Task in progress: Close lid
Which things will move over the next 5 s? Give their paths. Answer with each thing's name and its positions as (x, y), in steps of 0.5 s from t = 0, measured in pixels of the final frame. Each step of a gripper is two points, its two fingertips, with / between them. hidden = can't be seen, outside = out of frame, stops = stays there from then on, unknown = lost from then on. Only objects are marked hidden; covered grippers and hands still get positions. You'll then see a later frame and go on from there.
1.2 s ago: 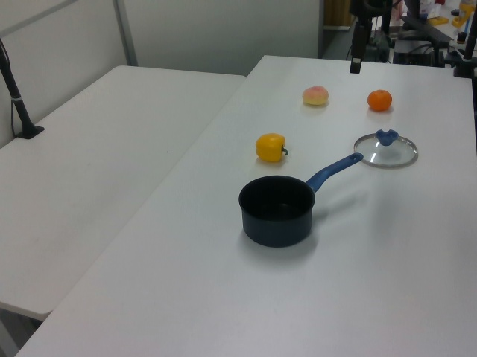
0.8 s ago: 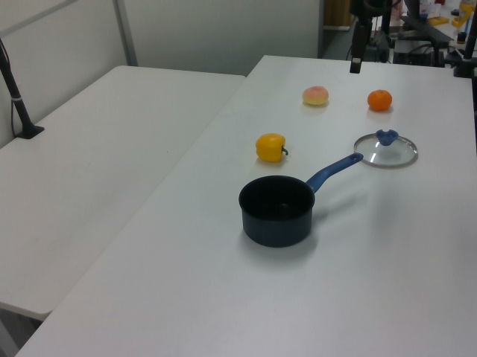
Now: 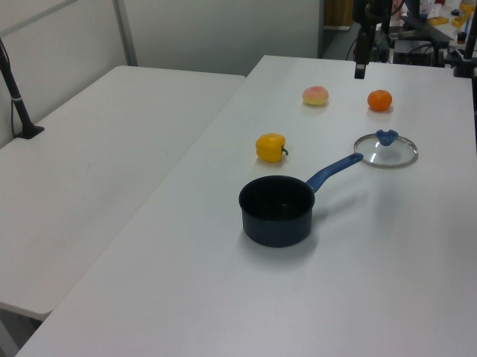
glass lid with blue knob: (385, 150) (385, 150) (385, 150) (385, 150) (385, 150) (385, 149) (379, 137) (365, 115) (337, 90) (310, 119) (289, 164)
black robot gripper: (359, 77)/(359, 64) (371, 108)/(370, 93) (377, 128)/(375, 113) (384, 144)/(382, 128) (388, 145)/(386, 130) (390, 146)/(388, 135) (385, 134)/(384, 126) (371, 111)/(371, 103) (345, 85)/(344, 78) (319, 114)/(316, 106) (299, 159)/(292, 150)

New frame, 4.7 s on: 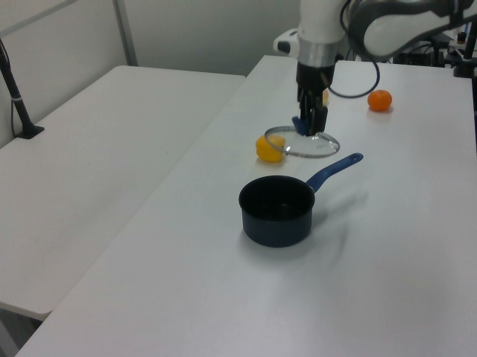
glass lid with blue knob: (302, 140) (281, 181) (274, 193) (276, 198) stops
black robot gripper: (311, 135)/(306, 126) (291, 176)/(281, 166) (286, 191)/(273, 178) (287, 196)/(273, 183) (287, 196)/(273, 183) (286, 194)/(273, 182) (288, 194)/(274, 181) (287, 185)/(278, 167) (296, 140)/(292, 120) (341, 89)/(338, 75) (366, 61)/(364, 50)

